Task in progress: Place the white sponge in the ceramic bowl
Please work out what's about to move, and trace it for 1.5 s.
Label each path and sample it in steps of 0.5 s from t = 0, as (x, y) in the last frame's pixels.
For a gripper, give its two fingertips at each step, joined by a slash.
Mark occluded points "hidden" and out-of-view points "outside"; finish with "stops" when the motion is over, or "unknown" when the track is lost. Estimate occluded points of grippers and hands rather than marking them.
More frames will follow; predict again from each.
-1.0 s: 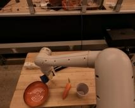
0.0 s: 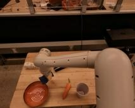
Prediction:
blue sponge: (44, 79) (42, 81) (39, 86) (38, 89)
robot gripper: (43, 77)/(48, 81) (40, 79)/(46, 82) (35, 85)/(43, 86) (34, 90)/(42, 90)

